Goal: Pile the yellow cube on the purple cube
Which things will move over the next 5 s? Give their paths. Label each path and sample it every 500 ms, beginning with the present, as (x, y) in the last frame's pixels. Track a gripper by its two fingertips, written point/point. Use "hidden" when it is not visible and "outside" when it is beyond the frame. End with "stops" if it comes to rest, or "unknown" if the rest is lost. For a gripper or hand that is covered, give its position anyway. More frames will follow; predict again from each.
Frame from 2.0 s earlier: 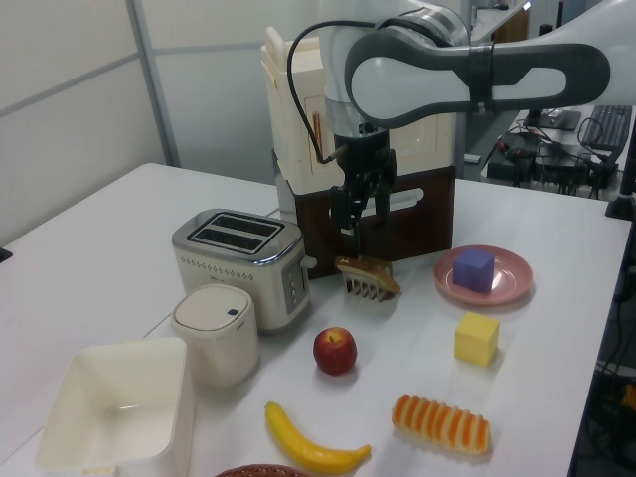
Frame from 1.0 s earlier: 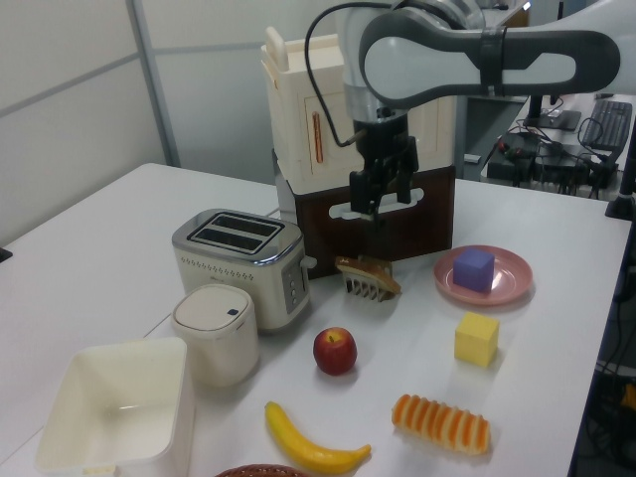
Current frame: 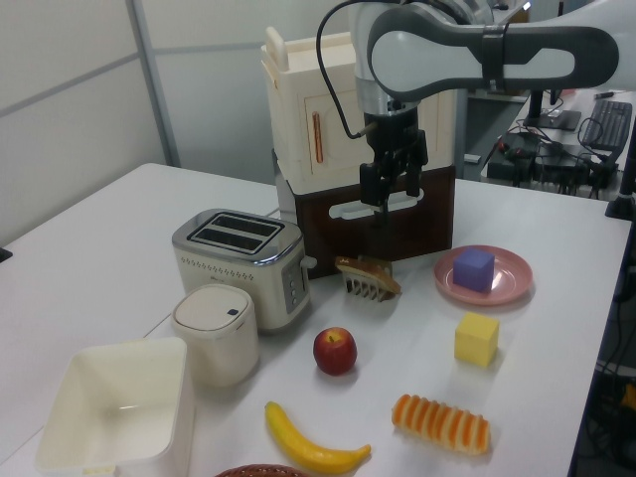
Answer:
gripper: (411, 197)/(382, 223) (423, 183)/(394, 209) (447, 181)/(420, 207) (489, 171)/(462, 197) (515, 170)/(489, 195) (521, 171)/(498, 196) (525, 184)/(503, 210) (520, 239)/(499, 266) (526, 263)/(505, 291) (516, 289)/(498, 319) (509, 318)/(493, 351)

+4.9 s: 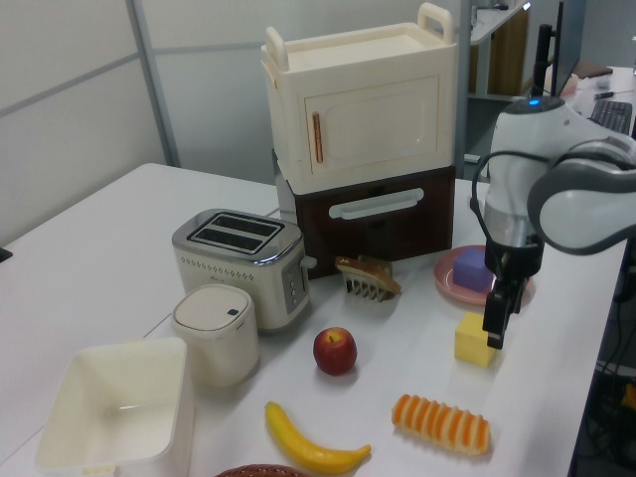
yellow cube: (477, 339) (477, 339) (477, 339) (477, 339) (477, 339) (477, 339) (477, 339) (476, 336) (473, 320) (470, 280) (469, 249)
gripper: (511, 313)/(494, 346) (505, 330)/(493, 365) (491, 354)/(482, 392) (474, 377)/(465, 417) (467, 374)/(455, 412) (474, 321)/(463, 353) (492, 308)/(480, 339) (489, 322)/(478, 351) (482, 318)/(474, 338) (475, 272)/(467, 290) (476, 237)/(469, 255)

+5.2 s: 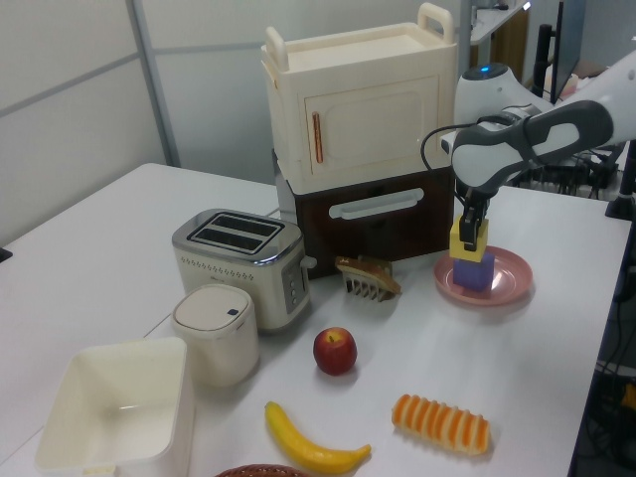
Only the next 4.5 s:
gripper: (478, 232)/(471, 250) (489, 233)/(483, 250) (480, 237)/(472, 252) (483, 236)/(475, 251) (485, 230)/(472, 254) (487, 221)/(474, 244) (465, 219)/(449, 242) (412, 241)/(389, 268) (400, 229)/(376, 259) unknown

